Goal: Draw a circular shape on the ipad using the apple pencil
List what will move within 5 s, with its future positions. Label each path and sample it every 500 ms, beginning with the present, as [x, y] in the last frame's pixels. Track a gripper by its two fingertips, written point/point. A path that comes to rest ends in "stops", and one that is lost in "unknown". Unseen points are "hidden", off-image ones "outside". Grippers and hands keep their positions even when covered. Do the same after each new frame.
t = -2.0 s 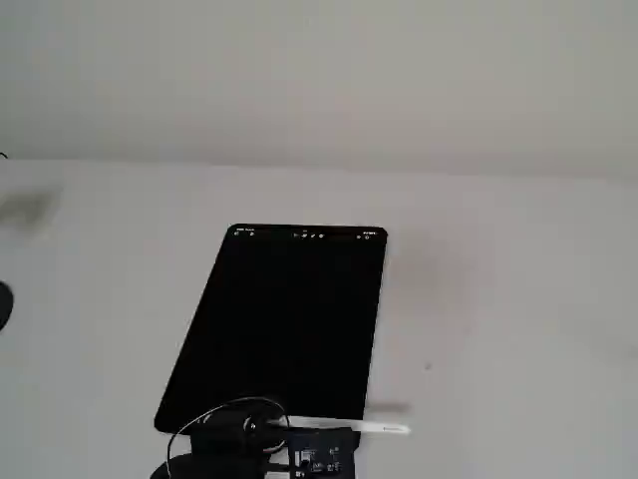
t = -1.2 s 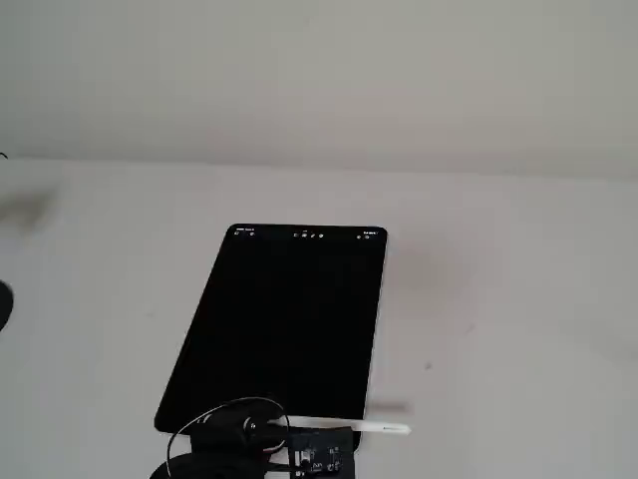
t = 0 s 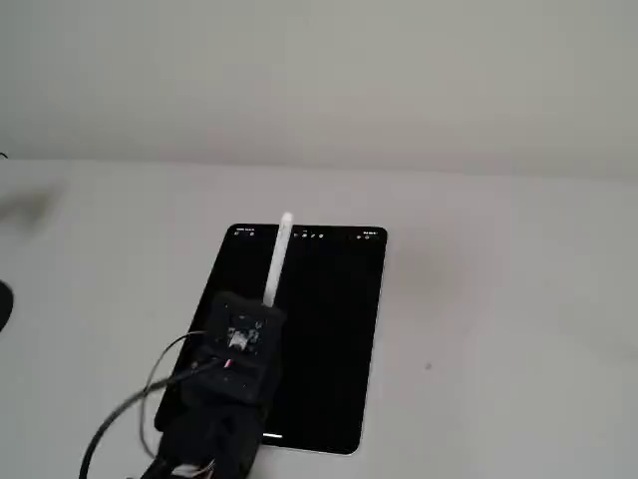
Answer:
white Apple Pencil: [274, 278] [304, 252] [310, 249] [303, 248] [291, 250] [279, 255] [273, 260] [284, 254] [289, 249] [288, 247] [314, 240]
black robot gripper: [257, 312]/[275, 316] [292, 287]/[310, 289] [299, 282]/[317, 284] [295, 282]/[313, 282] [285, 285]/[303, 284] [275, 291]/[293, 289] [274, 299]/[291, 294] [286, 292]/[302, 287] [291, 286]/[307, 281] [289, 284]/[305, 279] [293, 264]/[304, 269]

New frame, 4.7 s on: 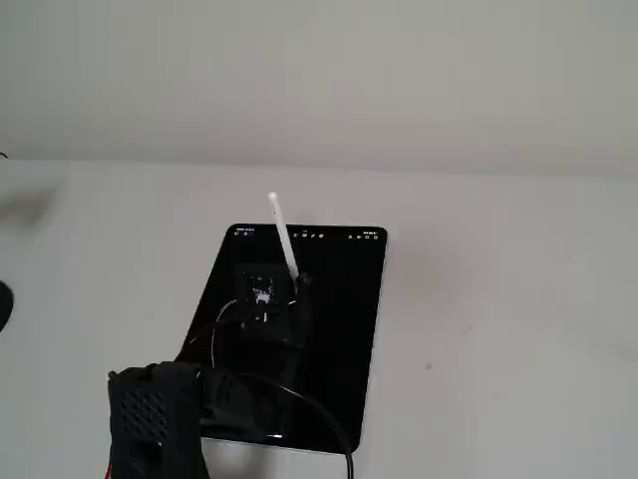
white Apple Pencil: [287, 246] [333, 235] [345, 286] [332, 374] [330, 390] [328, 407] stops
black robot gripper: [288, 283]/[304, 278] [296, 251]/[305, 263] [289, 285]/[292, 304] [272, 361]/[272, 381] [273, 378]/[273, 398] [274, 395]/[274, 415] stops

